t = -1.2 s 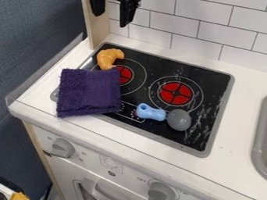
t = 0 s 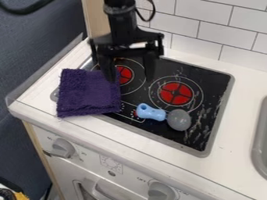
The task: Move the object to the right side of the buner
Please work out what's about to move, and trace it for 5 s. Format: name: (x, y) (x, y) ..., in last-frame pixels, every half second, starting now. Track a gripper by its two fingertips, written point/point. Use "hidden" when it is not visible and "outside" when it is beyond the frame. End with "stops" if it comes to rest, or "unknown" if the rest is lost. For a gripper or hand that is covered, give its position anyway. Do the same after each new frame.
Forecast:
toy spoon with blue handle and gray bowl: (165, 116) (165, 116) (165, 116) (165, 117) (162, 108) (159, 97) (155, 86) (164, 70) (185, 71) (205, 74) (205, 74)
black robot gripper: (112, 82)/(149, 81) (121, 99)/(155, 91) (129, 116)/(161, 100) (145, 125)/(172, 108) (148, 114)/(171, 102) (147, 98)/(168, 93) (147, 82)/(165, 84) (163, 68)/(176, 74) (188, 70)/(193, 78) (210, 72)/(208, 84) (210, 69)/(209, 87)

